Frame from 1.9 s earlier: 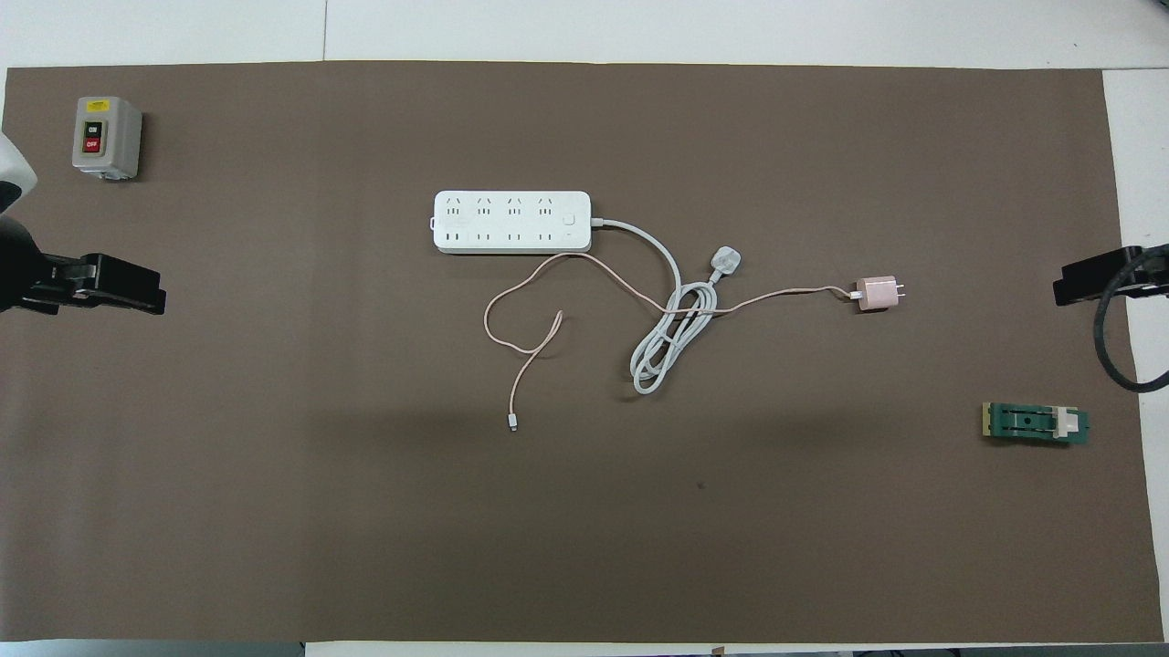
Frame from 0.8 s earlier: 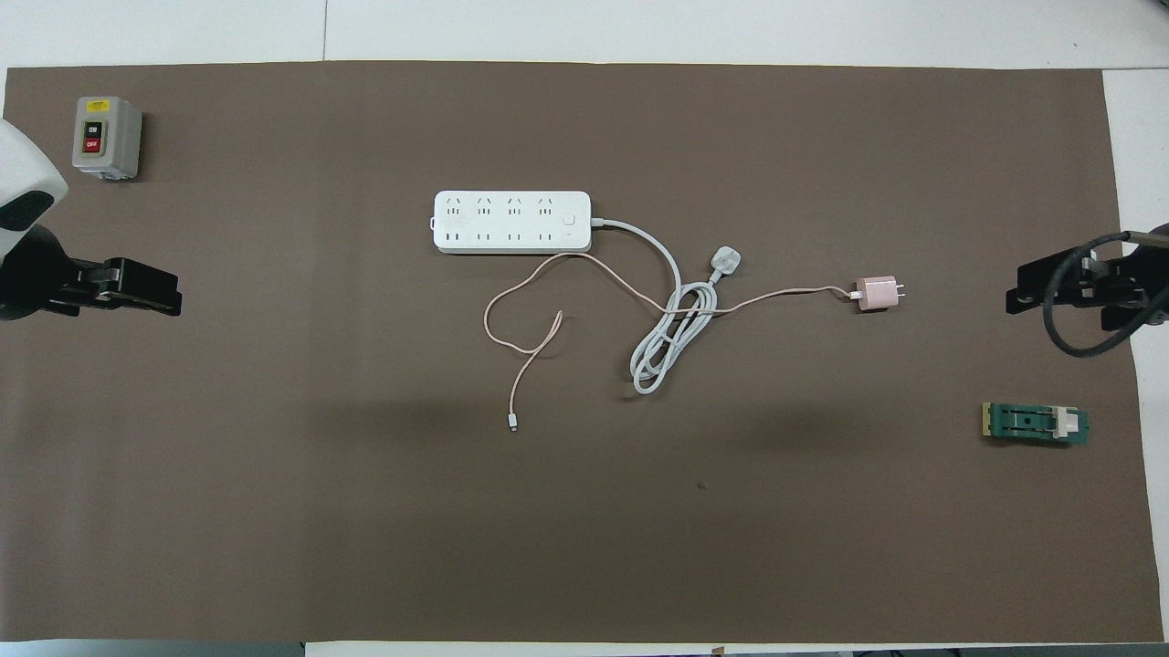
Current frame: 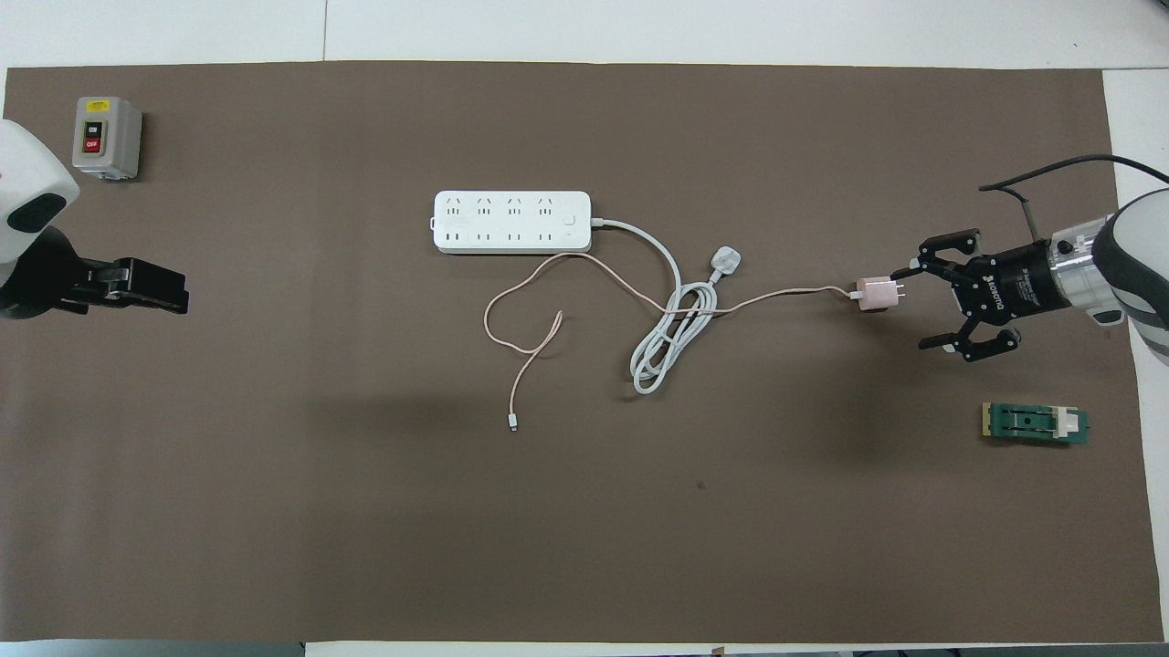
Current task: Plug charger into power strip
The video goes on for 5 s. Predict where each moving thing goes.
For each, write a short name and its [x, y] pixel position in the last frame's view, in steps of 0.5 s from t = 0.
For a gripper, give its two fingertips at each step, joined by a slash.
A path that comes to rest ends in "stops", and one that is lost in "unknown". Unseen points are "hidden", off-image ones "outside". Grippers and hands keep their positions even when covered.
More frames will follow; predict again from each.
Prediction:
pink charger with cable: [879, 292] [879, 292] [879, 294] [879, 297] [879, 296] [863, 289] [787, 265] [693, 250] [555, 257] [495, 281] [483, 269]
robot's left gripper: [177, 302]/[82, 303] [202, 297]/[110, 295] [219, 291]/[130, 289] [220, 290]/[133, 287] [264, 294]/[198, 293] [341, 311]/[309, 320] [391, 280]/[391, 306] [418, 274]/[433, 303] [427, 281]/[445, 300] [422, 248]/[439, 269] [433, 253]/[449, 275]
robot's right gripper: [919, 339]/[892, 277] [894, 333]/[876, 271] [895, 339]/[880, 279] [891, 326]/[879, 269] [880, 310]/[875, 276] [866, 303]/[860, 270] [801, 275]/[794, 239] [700, 262]/[696, 221] [562, 279]/[559, 236] [510, 305]/[506, 262] [496, 295]/[494, 253]

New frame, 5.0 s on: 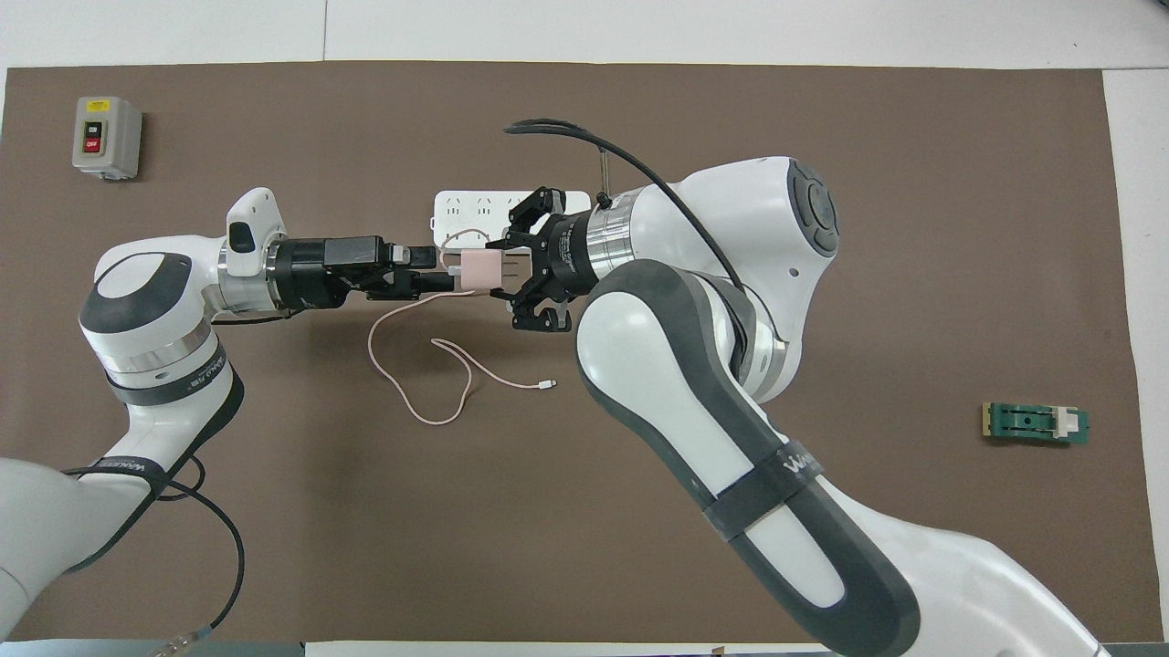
pink charger with cable: [482, 268] [491, 253] [491, 251] [490, 252] [490, 252] [490, 252] [490, 251] stops
robot's left gripper: [433, 255]/[449, 278] [435, 270]/[453, 293] [437, 267]/[454, 289] [441, 260]/[459, 280] [446, 245]/[462, 265] [455, 239]/[470, 260] [471, 236]/[484, 257] [478, 237]/[489, 255] [490, 243]/[494, 249] stops
robot's right gripper: [495, 293]/[493, 250] [508, 273]/[506, 231] [501, 275]/[499, 233] [501, 276]/[499, 234] [500, 276]/[498, 234] [501, 275]/[499, 233] [501, 275]/[499, 233] [503, 273]/[501, 231] [502, 269]/[500, 226] [506, 284]/[504, 212] [508, 283]/[505, 203]

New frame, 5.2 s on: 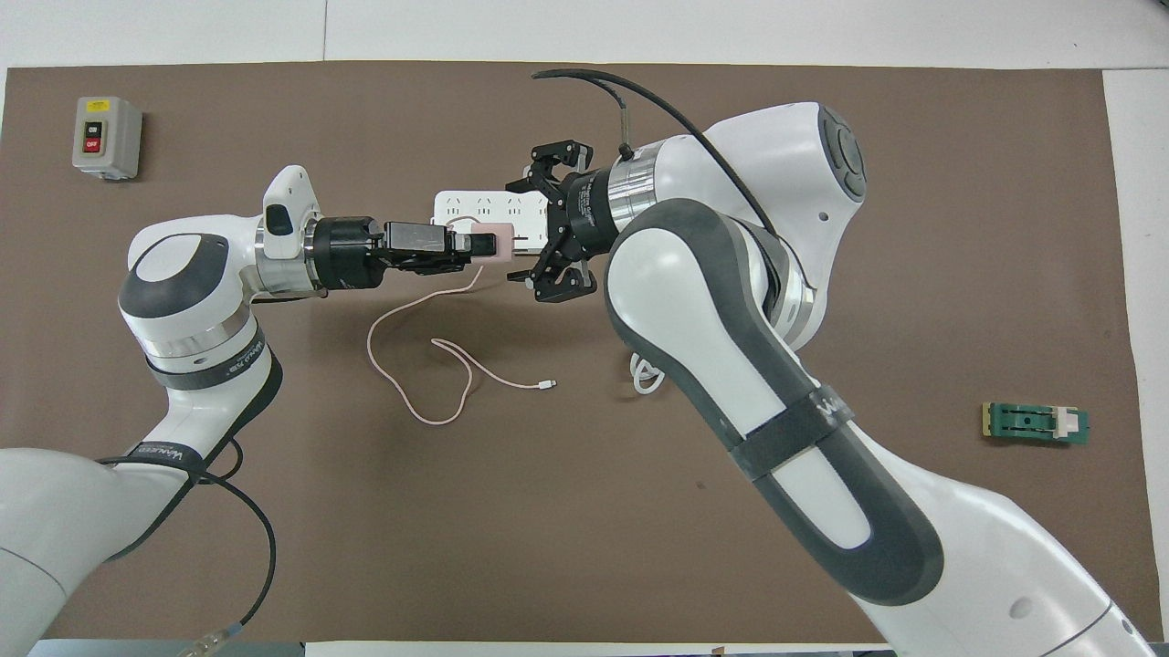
pink charger with cable: [493, 243] [483, 241] [443, 243] [321, 259] [233, 293] [214, 291] [228, 276] [306, 258] [395, 238] [445, 225] [439, 223]
robot's left gripper: [492, 242]/[495, 248] [483, 239]/[485, 245] [444, 242]/[441, 248] [332, 251]/[319, 256] [237, 300]/[214, 304] [211, 289]/[186, 293] [221, 262]/[195, 277] [342, 240]/[331, 265] [422, 210]/[419, 232] [455, 219]/[452, 241] [436, 210]/[434, 232]
robot's right gripper: [515, 273]/[513, 191] [588, 227]/[591, 143] [705, 212]/[705, 124] [851, 244]/[823, 157] [944, 276]/[883, 210] [1041, 276]/[953, 246] [1144, 289]/[1044, 289] [1149, 290]/[1050, 290] [1153, 282]/[1052, 283] [1154, 299]/[1052, 304] [1145, 299]/[1043, 306]

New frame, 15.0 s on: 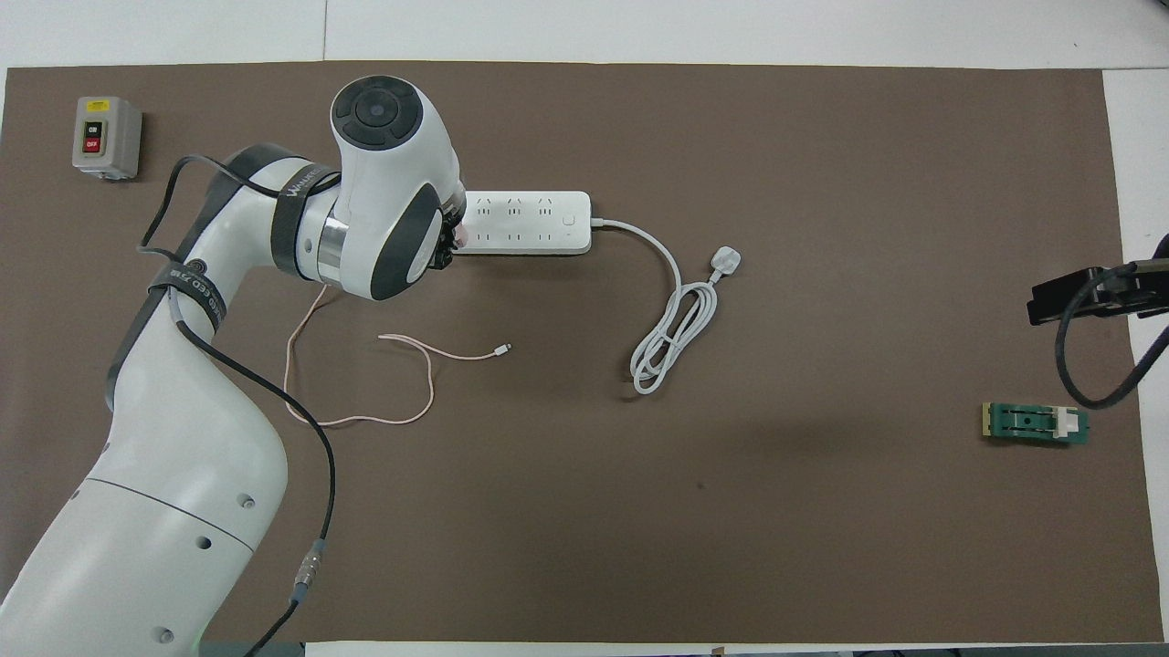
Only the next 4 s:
robot's left gripper: [452, 223]/[449, 243] [415, 181]/[408, 241] [334, 135]/[323, 210] [194, 146]/[140, 212] [95, 213]/[5, 248] [88, 271]/outside [110, 308]/[12, 311] [123, 302]/[26, 313] [136, 302]/[39, 311]

